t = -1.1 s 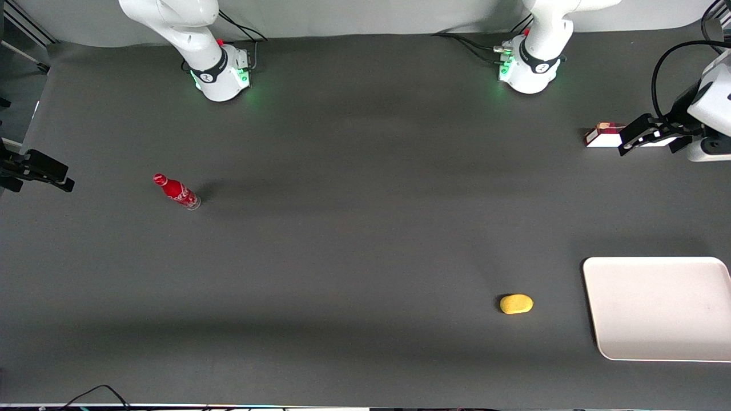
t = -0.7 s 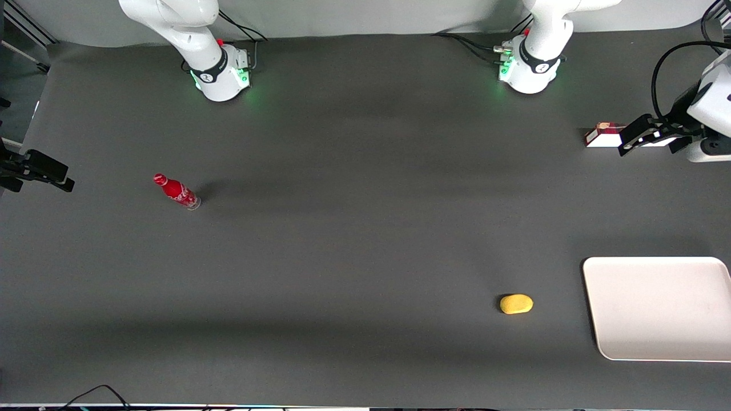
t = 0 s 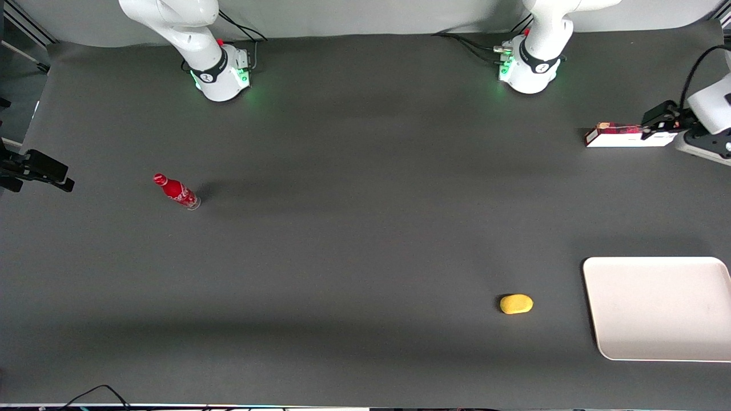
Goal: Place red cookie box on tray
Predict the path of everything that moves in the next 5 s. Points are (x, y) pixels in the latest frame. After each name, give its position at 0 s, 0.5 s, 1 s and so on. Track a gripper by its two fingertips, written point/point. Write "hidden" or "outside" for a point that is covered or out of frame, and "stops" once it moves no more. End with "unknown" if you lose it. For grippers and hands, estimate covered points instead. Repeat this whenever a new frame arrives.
red cookie box: (633, 135) (633, 135) (633, 135) (633, 135) (633, 135) (633, 135) (633, 135) (633, 135) (632, 136) (652, 147) (699, 160)
right gripper: (643, 137)/(643, 119) (707, 159)/(678, 124) (682, 152)/(667, 120) (665, 146)/(653, 116) (650, 141)/(640, 113) (644, 140)/(635, 113) (638, 141)/(631, 118) (631, 142)/(627, 123) (637, 139)/(632, 128) (658, 146)/(652, 139) (681, 155)/(676, 150)

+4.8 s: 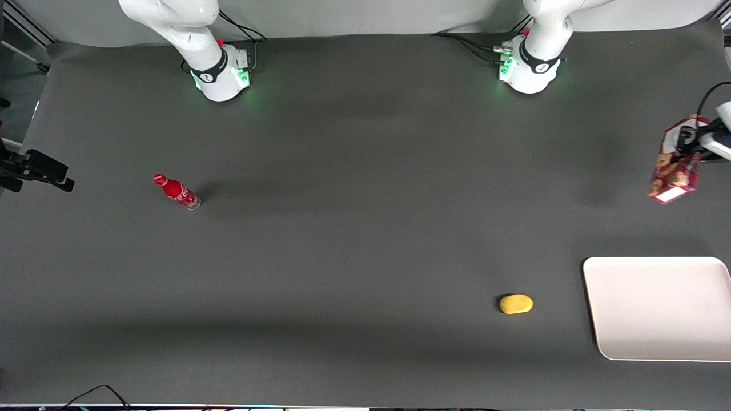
red cookie box: (678, 160) (730, 161) hidden hidden (729, 272) (726, 291) (728, 296) (726, 302) stops
right gripper: (681, 155)/(676, 150) outside outside outside outside outside (722, 290)/(724, 296) (709, 295)/(711, 300) outside outside (658, 186)/(665, 171)

